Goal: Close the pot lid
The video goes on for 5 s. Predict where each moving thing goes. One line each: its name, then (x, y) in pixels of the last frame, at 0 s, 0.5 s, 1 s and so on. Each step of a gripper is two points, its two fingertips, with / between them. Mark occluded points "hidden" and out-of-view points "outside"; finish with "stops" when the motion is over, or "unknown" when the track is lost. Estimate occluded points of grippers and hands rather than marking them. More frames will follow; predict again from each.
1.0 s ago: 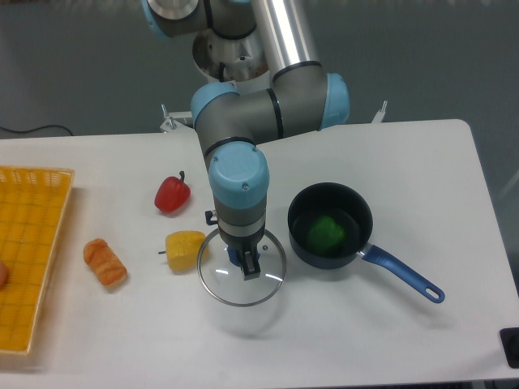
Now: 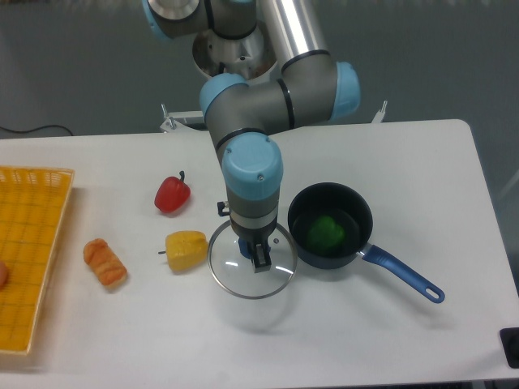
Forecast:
glass pot lid with blue knob: (252, 259) (269, 251) (282, 245) (295, 235) (308, 228) (320, 221) (325, 219) (329, 216) stops
gripper: (256, 261)/(251, 237) (273, 252)/(268, 228) (285, 247)/(281, 223) (298, 235)/(295, 211) (312, 231)/(309, 207) (322, 223)/(321, 200) (326, 220)/(325, 197) (333, 218)/(333, 195) (331, 219)/(332, 196) stops

